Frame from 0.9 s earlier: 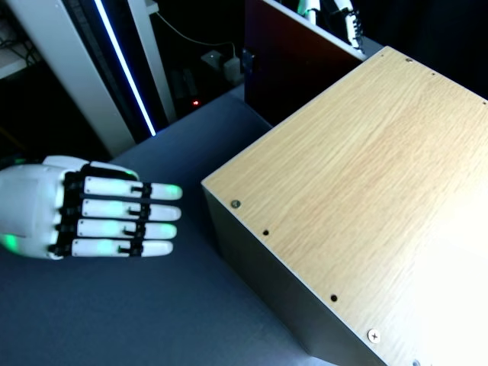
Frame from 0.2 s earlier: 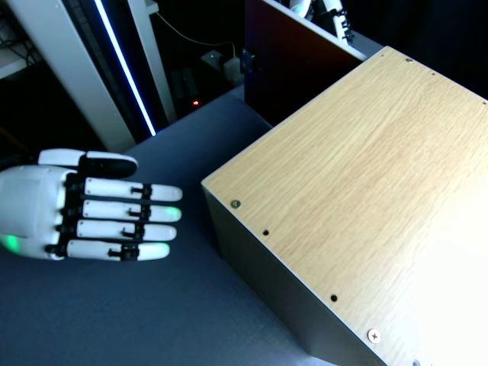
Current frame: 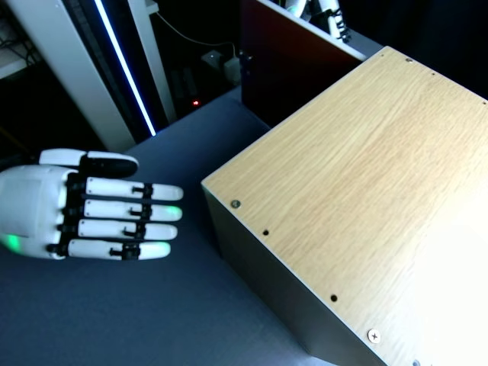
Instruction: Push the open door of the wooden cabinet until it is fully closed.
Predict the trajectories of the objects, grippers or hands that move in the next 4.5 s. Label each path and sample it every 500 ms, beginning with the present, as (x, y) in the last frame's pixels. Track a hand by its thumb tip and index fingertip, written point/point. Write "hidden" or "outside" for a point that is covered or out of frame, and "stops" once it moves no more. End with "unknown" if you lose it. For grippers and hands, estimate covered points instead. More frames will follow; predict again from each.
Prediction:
reddish-brown cabinet door: (294, 79) (279, 88) (267, 104) (265, 119) (263, 131) hidden hidden hidden hidden hidden
left robot hand: (137, 164)/(182, 193) (138, 163)/(182, 193) (139, 165)/(184, 195) (138, 165)/(183, 196) (136, 167)/(182, 197) (130, 181)/(183, 198) (128, 190)/(182, 198) (131, 190)/(183, 199) (136, 187)/(182, 196) (139, 183)/(184, 195)
right robot hand: (291, 17)/(336, 55) (276, 29)/(319, 67) (260, 43)/(300, 81) (253, 61)/(291, 96) (248, 78)/(284, 111) (251, 89)/(288, 120) (254, 94)/(292, 125) (257, 81)/(297, 111) (268, 38)/(302, 90) (308, 25)/(358, 70)

